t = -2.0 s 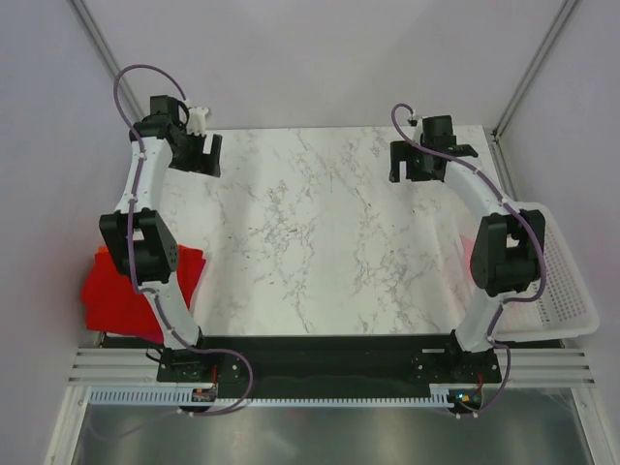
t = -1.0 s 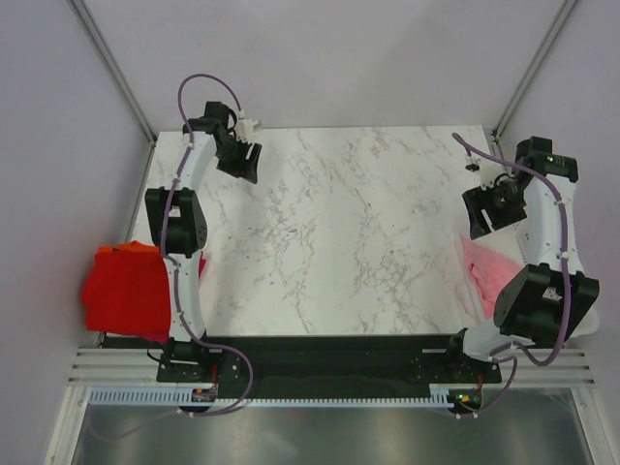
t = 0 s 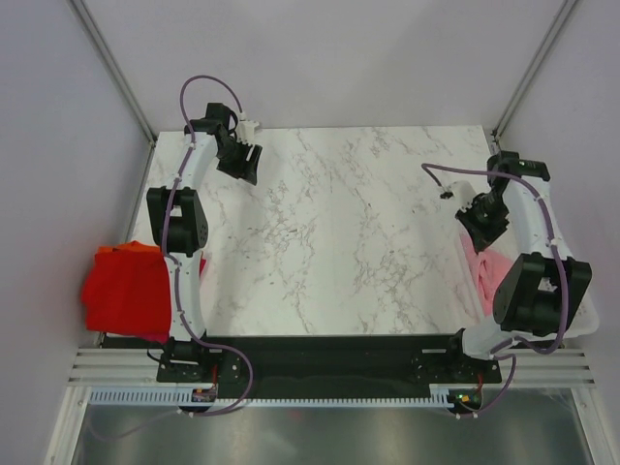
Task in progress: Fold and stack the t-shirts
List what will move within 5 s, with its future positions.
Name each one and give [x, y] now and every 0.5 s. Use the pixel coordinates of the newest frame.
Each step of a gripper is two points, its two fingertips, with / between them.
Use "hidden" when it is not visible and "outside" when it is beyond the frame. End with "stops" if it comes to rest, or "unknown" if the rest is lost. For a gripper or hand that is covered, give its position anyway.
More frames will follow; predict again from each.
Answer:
pink t-shirt: [496, 276] [462, 168] [383, 147] [378, 206] [378, 206] [378, 206] [378, 206] [373, 194] [350, 179] [305, 188] [302, 192]
robot's left gripper: [240, 178]/[256, 183] [240, 177]/[256, 183] [231, 175]/[248, 182] [217, 160]/[235, 170] [226, 178]/[241, 185] [220, 187]/[236, 195] [221, 187]/[237, 195] [221, 184]/[237, 191] [218, 162]/[235, 171] [237, 156]/[250, 165] [271, 229]/[280, 239]
robot's right gripper: [476, 250]/[476, 250] [501, 122]/[501, 122] [402, 113]/[402, 113] [372, 155]/[381, 142] [390, 236]/[387, 222] [387, 251]/[383, 240] [390, 243]/[387, 234] [379, 199]/[379, 199] [338, 68]/[338, 68] [354, 92]/[354, 92] [374, 145]/[374, 145]

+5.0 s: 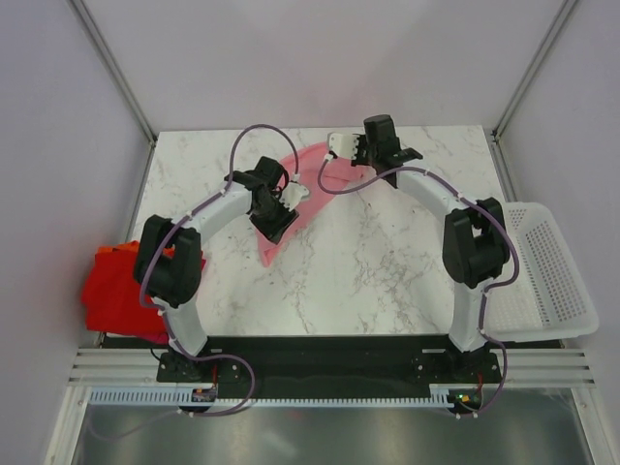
pink t-shirt: [302, 193] [303, 193] [323, 201] [333, 240] [323, 229] [321, 225] stops
robot's left gripper: [269, 232]/[278, 242] [269, 247]/[269, 248] [255, 222]/[255, 222] [230, 200]/[230, 200] [245, 164]/[252, 172] [211, 170]/[223, 176] [220, 197]/[231, 200] [219, 198]/[229, 200] [223, 196]/[223, 196] [219, 201]/[222, 202] [216, 197]/[216, 197]
robot's right gripper: [375, 145]/[375, 145] [376, 147]/[376, 147] [396, 148]/[396, 148] [412, 161]/[412, 161] [389, 169]/[397, 163] [393, 155]/[405, 146] [386, 177]/[395, 168] [382, 179]/[391, 170] [383, 189]/[391, 181] [381, 194]/[389, 186] [382, 194]/[388, 186]

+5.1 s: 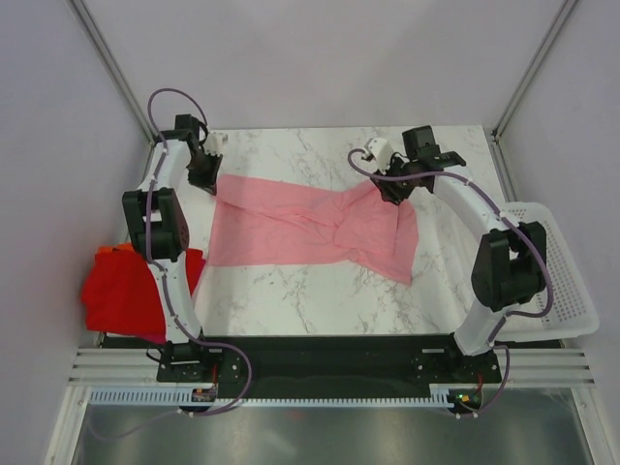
pink t-shirt: [318, 228] [318, 228] [318, 228] [318, 228] [318, 228] [318, 228] [318, 228] [318, 228] [318, 228] [318, 227] [319, 214]
robot's left gripper: [215, 193]/[215, 193] [220, 183]/[220, 183] [221, 189]/[221, 189] [219, 189]/[219, 189] [219, 190]/[219, 190] [219, 191]/[219, 191] [219, 191]/[219, 191] [219, 192]/[219, 192] [220, 194]/[220, 194] [220, 194]/[220, 194] [212, 167]/[212, 167]
robot's right gripper: [383, 199]/[389, 190] [390, 246]/[391, 233] [393, 251]/[392, 233] [392, 260]/[388, 245] [390, 258]/[387, 245] [390, 255]/[388, 243] [389, 251]/[387, 239] [388, 253]/[387, 241] [387, 250]/[385, 237] [383, 233]/[383, 233] [413, 141]/[413, 141]

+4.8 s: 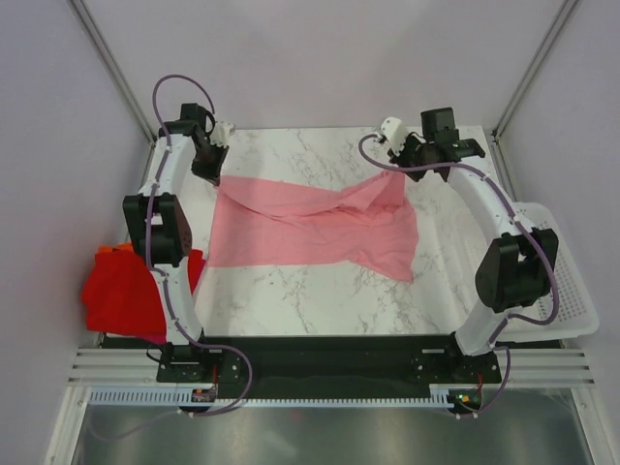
pink t-shirt: [318, 226] [321, 190] [333, 209] [346, 234] [346, 256] [328, 275] [329, 258] [331, 241] [332, 231] [332, 234] [332, 243]
robot's left gripper: [219, 184]/[219, 184] [195, 133]/[195, 133] [165, 137]/[165, 137] [99, 165]/[99, 165] [162, 151]/[162, 151] [225, 208]/[225, 208] [226, 178]/[226, 178] [238, 166]/[238, 166] [238, 155]/[238, 155] [235, 162]/[235, 162] [233, 177]/[233, 177]
robot's right gripper: [400, 170]/[400, 170] [456, 81]/[456, 81] [542, 83]/[542, 83] outside [530, 112]/[530, 112] [436, 175]/[436, 175] [419, 146]/[419, 146] [412, 124]/[412, 124] [424, 133]/[424, 133] [431, 157]/[431, 157] [430, 187]/[430, 187]

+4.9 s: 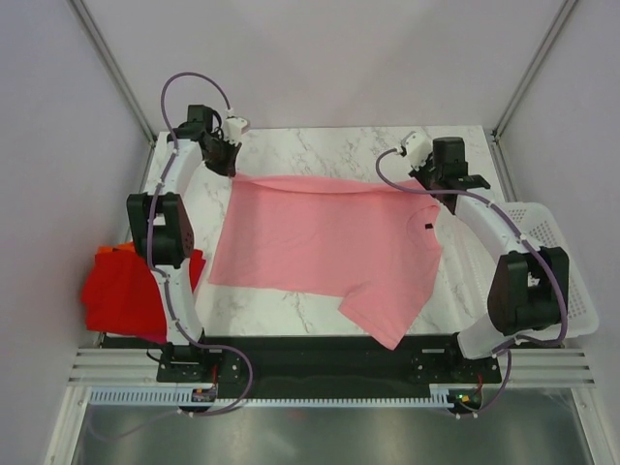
pink t-shirt: [332, 242] [332, 248] [332, 249] [332, 249] [332, 249] [332, 249] [332, 249] [332, 249] [334, 239] [335, 225] [335, 221]
robot's left gripper: [234, 174]/[234, 174] [231, 196]/[231, 196] [228, 203]/[232, 206] [233, 186]/[237, 187] [235, 194]/[237, 195] [237, 198]/[239, 198] [237, 198]/[239, 198] [238, 190]/[240, 191] [243, 196]/[243, 196] [242, 179]/[243, 179] [226, 138]/[229, 140]
robot's right gripper: [433, 179]/[433, 179] [428, 207]/[428, 207] [421, 234]/[425, 229] [396, 215]/[400, 211] [386, 215]/[390, 211] [384, 212]/[384, 211] [374, 220]/[374, 219] [397, 207]/[401, 204] [404, 197]/[407, 194] [402, 172]/[406, 169] [400, 178]/[405, 169]

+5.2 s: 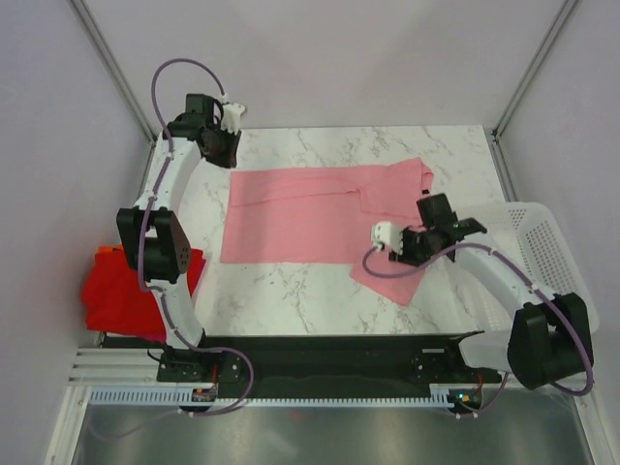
pink t-shirt: [335, 221] [335, 221] [335, 221] [335, 221] [335, 219] [335, 218] [335, 214] [332, 203] [332, 200] stops
robot's left gripper: [232, 164]/[235, 165] [237, 183]/[240, 184] [240, 191]/[244, 192] [223, 222]/[231, 225] [221, 254]/[228, 257] [225, 261]/[225, 261] [228, 233]/[228, 233] [230, 209]/[230, 209] [231, 199]/[231, 199] [228, 202]/[228, 202] [223, 198]/[226, 199]
robot's right gripper: [400, 261]/[400, 251] [412, 311]/[407, 299] [407, 310]/[402, 299] [404, 305]/[404, 305] [404, 304]/[404, 304] [404, 304]/[404, 304] [415, 230]/[415, 230] [427, 183]/[427, 183] [418, 164]/[418, 164] [410, 151]/[410, 151] [398, 162]/[404, 155]

